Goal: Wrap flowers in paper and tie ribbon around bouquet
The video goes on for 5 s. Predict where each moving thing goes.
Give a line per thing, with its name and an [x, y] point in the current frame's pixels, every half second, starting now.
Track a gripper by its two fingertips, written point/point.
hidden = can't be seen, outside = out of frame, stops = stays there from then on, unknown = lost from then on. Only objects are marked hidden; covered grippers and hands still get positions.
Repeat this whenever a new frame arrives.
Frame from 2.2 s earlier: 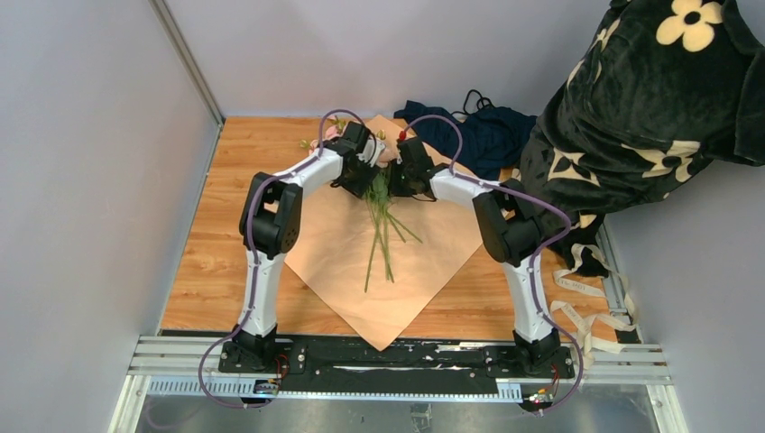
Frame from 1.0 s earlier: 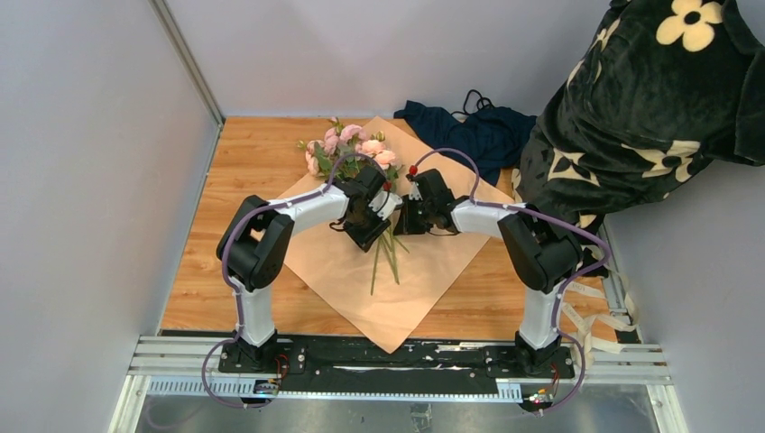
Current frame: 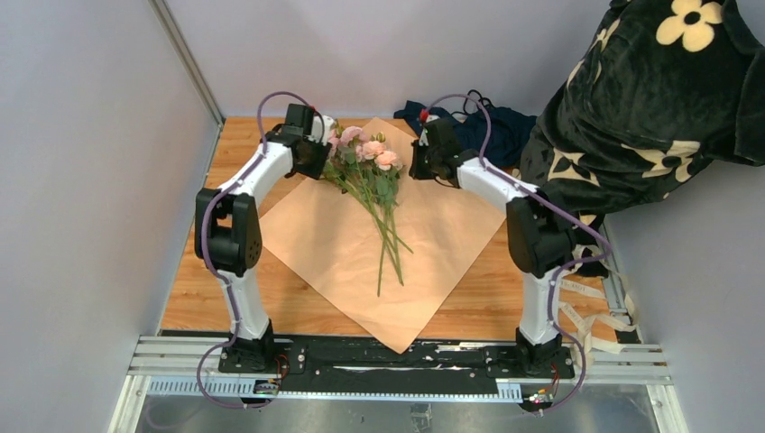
robot's left gripper: [307, 170]/[320, 176] [298, 158]/[310, 162] [326, 150]/[338, 157] [314, 155]/[331, 165] [353, 250]/[357, 259] [375, 254]/[377, 262] [377, 249]/[380, 258] [337, 215]/[349, 238] [329, 223]/[342, 248] [332, 227]/[344, 253] [358, 247]/[363, 279]
robot's right gripper: [410, 174]/[410, 174] [401, 167]/[402, 167] [395, 166]/[396, 166] [417, 168]/[419, 168] [423, 236]/[423, 236] [411, 249]/[411, 249] [418, 252]/[419, 252] [403, 344]/[401, 316] [405, 356]/[397, 327] [395, 321]/[395, 321] [386, 259]/[386, 259]

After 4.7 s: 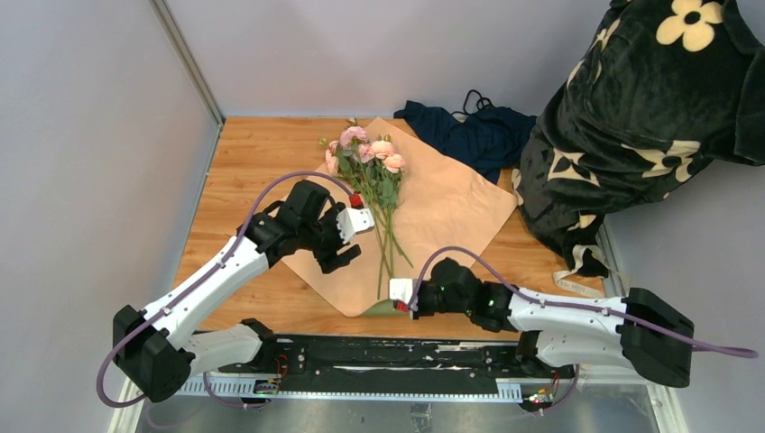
peach and green wrapping paper: [384, 224] [382, 217] [382, 215] [382, 212] stops
robot's left gripper: [341, 236]/[350, 262] [361, 242]/[368, 273] [368, 243]/[378, 268] [376, 251]/[376, 251] [368, 244]/[368, 244] [366, 242]/[366, 242] [365, 242]/[365, 242] [361, 241]/[363, 242] [392, 239]/[394, 244] [369, 273]/[369, 273] [351, 283]/[351, 283]
robot's right gripper: [395, 298]/[395, 298] [387, 253]/[387, 253] [388, 246]/[388, 246] [393, 246]/[395, 235] [406, 251]/[407, 250] [422, 267]/[422, 267] [469, 263]/[469, 263] [420, 258]/[420, 258] stops

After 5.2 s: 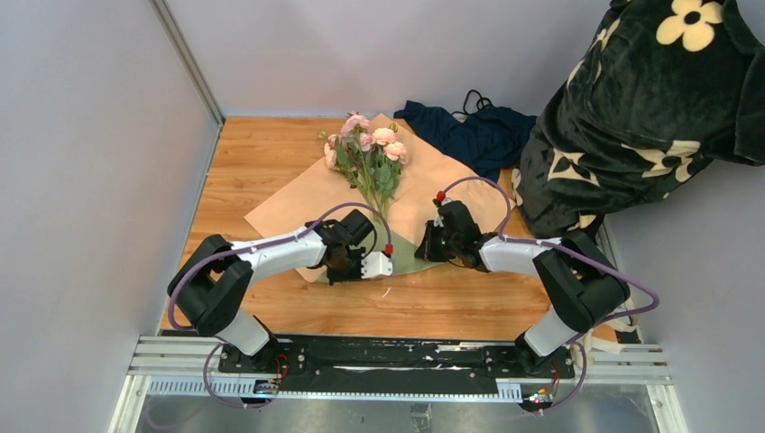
robot's left gripper: [342, 280]/[342, 280] [320, 285]/[320, 285] [318, 275]/[318, 275] [343, 280]/[343, 280] [315, 285]/[315, 285] [364, 254]/[364, 255] [385, 253]/[385, 253] [389, 251]/[389, 251] [389, 251]/[389, 251] [403, 243]/[404, 246] [408, 245]/[409, 248]
robot's right gripper: [417, 254]/[417, 254] [418, 254]/[418, 254] [418, 254]/[418, 254] [418, 254]/[418, 254] [418, 254]/[418, 254] [418, 254]/[418, 254] [433, 264]/[434, 264] [451, 266]/[471, 281] [449, 257]/[455, 262] stops

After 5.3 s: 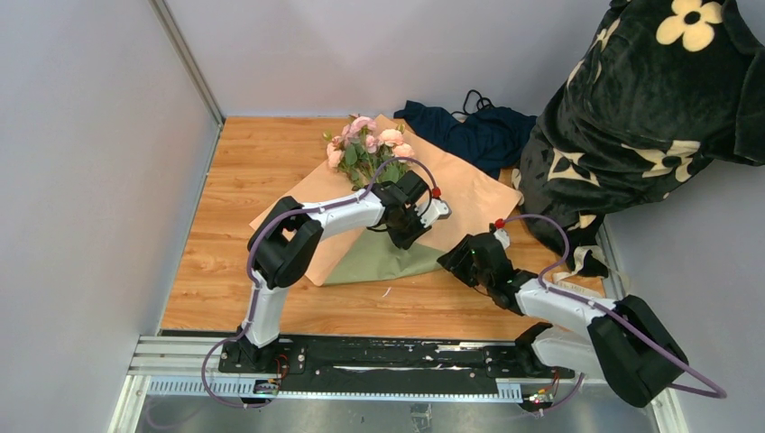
bunch of pink flowers: [375, 178] [375, 178] [375, 178] [375, 178] [373, 178] [367, 178] [366, 178] stops
peach and green wrapping paper: [385, 209] [385, 209] [385, 209] [376, 207] [358, 208] [349, 211] [349, 211] [350, 211] [344, 211] stops
robot's left gripper: [408, 245]/[409, 248] [407, 245]/[409, 248] [408, 245]/[409, 247] [407, 244]/[409, 246] [401, 238]/[403, 240] [367, 215]/[383, 225] [338, 251]/[356, 262] [352, 263]/[352, 263] [349, 260]/[349, 260] [305, 209]/[327, 213] [322, 214]/[344, 215]
robot's right gripper: [440, 259]/[451, 267] [444, 262]/[447, 265] [453, 263]/[453, 263] [440, 251]/[440, 251] [406, 255]/[406, 255] [402, 265]/[402, 265] [403, 265]/[403, 265] [396, 255]/[396, 255] [380, 268]/[380, 268] [376, 273]/[376, 273] [375, 273]/[375, 273]

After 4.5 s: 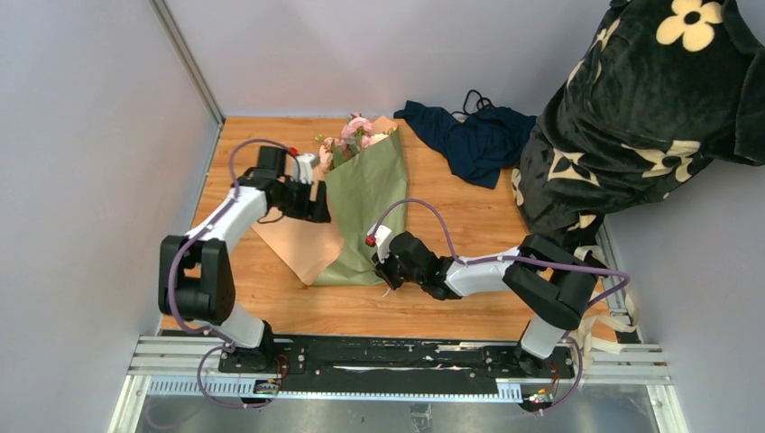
bunch of pink flowers: [360, 179] [360, 179] [360, 179] [360, 179] [358, 179] [356, 178] [354, 178] [351, 177] [349, 176] stops
robot's left gripper: [310, 215]/[331, 220] [320, 213]/[342, 214] [312, 177]/[335, 185] [327, 215]/[350, 217] [335, 214]/[335, 214] [333, 221]/[333, 221] [332, 221]/[332, 221] stops
robot's right gripper: [376, 273]/[376, 273] [375, 273]/[375, 273] [375, 273]/[375, 273] [374, 272]/[374, 272] [374, 280]/[379, 271] [363, 258]/[363, 258] [398, 260]/[398, 260] [384, 221]/[384, 221] [385, 177]/[385, 177] [391, 148]/[395, 150] [382, 202]/[382, 202]

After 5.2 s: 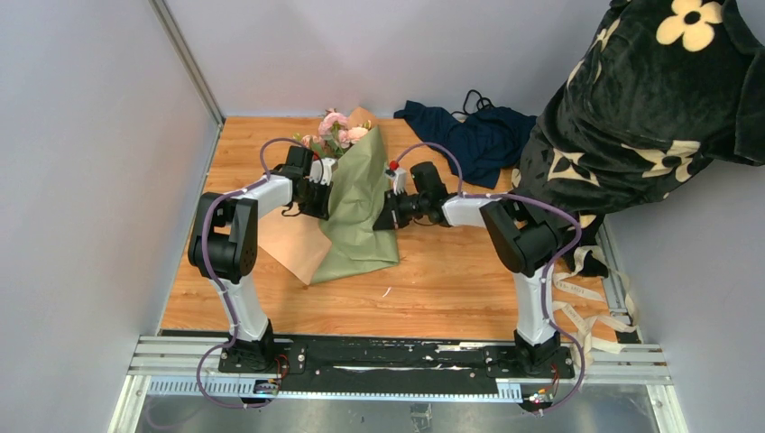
bunch of pink flowers: [344, 175] [344, 174] [343, 173] [343, 173] [342, 172] [348, 174] [371, 181] [384, 185] stops
peach and green wrapping paper: [331, 207] [330, 206] [329, 205] [327, 202] [325, 201] [328, 202] [348, 209] [361, 213] stops
robot's left gripper: [327, 217]/[327, 217] [326, 217]/[326, 217] [325, 216]/[325, 216] [323, 214]/[323, 214] [322, 213]/[322, 213] [322, 213]/[322, 213] [350, 220]/[350, 220] [351, 220]/[351, 220] [346, 217]/[354, 220] [268, 202]/[298, 201] [291, 221]/[309, 217]
robot's right gripper: [374, 227]/[374, 227] [404, 255]/[404, 255] [372, 242]/[372, 242] [392, 253]/[399, 249] [382, 200]/[392, 201] [382, 207]/[382, 207] [416, 231]/[416, 231] [397, 214]/[398, 214] [365, 254]/[365, 254] stops

